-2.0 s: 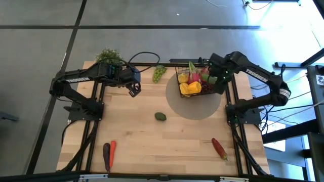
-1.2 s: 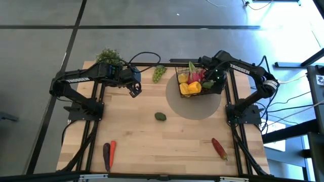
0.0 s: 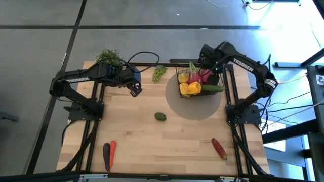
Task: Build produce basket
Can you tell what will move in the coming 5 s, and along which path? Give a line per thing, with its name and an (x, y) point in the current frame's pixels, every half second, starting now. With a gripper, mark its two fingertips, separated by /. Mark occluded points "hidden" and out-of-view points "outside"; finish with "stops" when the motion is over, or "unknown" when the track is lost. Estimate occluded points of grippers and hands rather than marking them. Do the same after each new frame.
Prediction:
robot's left gripper: (134, 80)/(134, 80) (135, 88)/(135, 88) (122, 111)/(122, 111) (114, 124)/(114, 124) (114, 135)/(115, 136) (112, 139)/(113, 139) (114, 141)/(115, 142) (109, 144)/(111, 145) (109, 143)/(114, 143) (110, 144)/(117, 144) (111, 144)/(117, 144)
robot's right gripper: (214, 80)/(217, 74) (209, 73)/(212, 66) (207, 77)/(208, 70) (205, 77)/(206, 69) (204, 86)/(201, 78) stops

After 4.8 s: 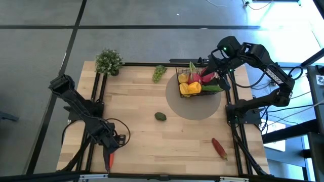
orange carrot: (112, 154) (112, 154) (111, 154) (111, 155) (119, 145) (135, 129) (154, 102) (173, 83) (184, 79) stops
robot's left gripper: (110, 144)/(117, 144) (109, 143)/(116, 143) (111, 143)/(118, 144) (112, 143)/(117, 143) (116, 141)/(118, 142) (138, 119)/(139, 120) (157, 90)/(158, 91) (175, 74)/(175, 76) (188, 71)/(189, 72) (187, 68)/(187, 70) (185, 69)/(186, 71)

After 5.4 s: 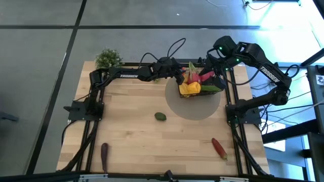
robot's left gripper: (184, 68)/(185, 70) (183, 69)/(186, 71) (184, 69)/(186, 72) (183, 66)/(186, 69) (170, 71)/(172, 75) (143, 97)/(146, 99) (116, 126)/(121, 128) (99, 147)/(105, 147) (99, 160)/(104, 161) stops
robot's right gripper: (201, 84)/(199, 76) (201, 84)/(199, 76) (201, 84)/(199, 76) (201, 84)/(199, 76) (203, 85)/(200, 77) (198, 90)/(195, 83) (196, 96)/(192, 89) (194, 97)/(190, 90) (192, 96)/(188, 88) (190, 95)/(187, 87) (189, 94)/(186, 87)

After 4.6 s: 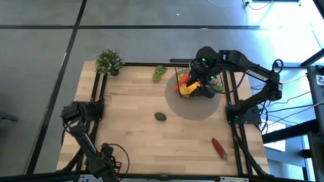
dark purple eggplant: (104, 156) (106, 156) (109, 155) (119, 140) (129, 112) (156, 80) (175, 65) (182, 70) (183, 72) (185, 72) (186, 72)
robot's left gripper: (101, 160)/(105, 161) (100, 160)/(105, 161) (106, 158)/(107, 158) (117, 147)/(118, 148) (126, 117)/(127, 118) (154, 85)/(154, 86) (175, 70)/(175, 70) (185, 73)/(185, 74) (183, 76)/(184, 77) stops
robot's right gripper: (190, 95)/(187, 87) (189, 94)/(186, 87) (189, 94)/(186, 86) (189, 94)/(186, 86) (192, 93)/(188, 85) (198, 74)/(199, 65) (201, 69)/(203, 60) stops

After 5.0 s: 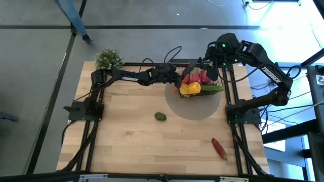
dark purple eggplant: (186, 72) (186, 72) (187, 77) (188, 81) stops
robot's left gripper: (183, 77)/(184, 78) (183, 77)/(184, 78) (183, 78)/(185, 79) (183, 79)/(185, 81) (168, 67)/(170, 68) (155, 73)/(158, 74) (154, 71)/(156, 72) (157, 71)/(159, 72) (157, 68)/(160, 70) (158, 70)/(160, 72) (159, 71)/(159, 71)
robot's right gripper: (201, 68)/(203, 60) (201, 68)/(203, 60) (201, 68)/(203, 60) (201, 69)/(203, 60) (202, 69)/(204, 61) (201, 70)/(203, 62) (199, 74)/(200, 66) (198, 72)/(199, 64) stops

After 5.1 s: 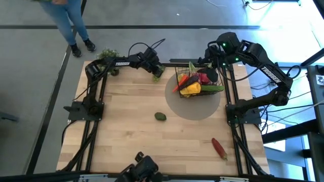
green grape bunch: (158, 73) (162, 67) (170, 61) (183, 67) (183, 72) stops
robot's left gripper: (159, 71)/(159, 71) (161, 65)/(161, 65) (170, 59)/(170, 59) (181, 65)/(181, 65) (182, 73)/(182, 73) (181, 70)/(182, 72) (179, 68)/(180, 71) (168, 76)/(168, 79) (155, 78)/(156, 82) (153, 84)/(153, 88) (153, 84)/(153, 88)
robot's right gripper: (197, 71)/(199, 64) (199, 72)/(200, 64) (203, 69)/(205, 61) (203, 69)/(205, 61) (203, 69)/(205, 61) (203, 69)/(205, 61) (206, 71)/(208, 63) (217, 87)/(218, 80) (219, 109)/(224, 105) (218, 133)/(224, 129) (217, 144)/(223, 139)

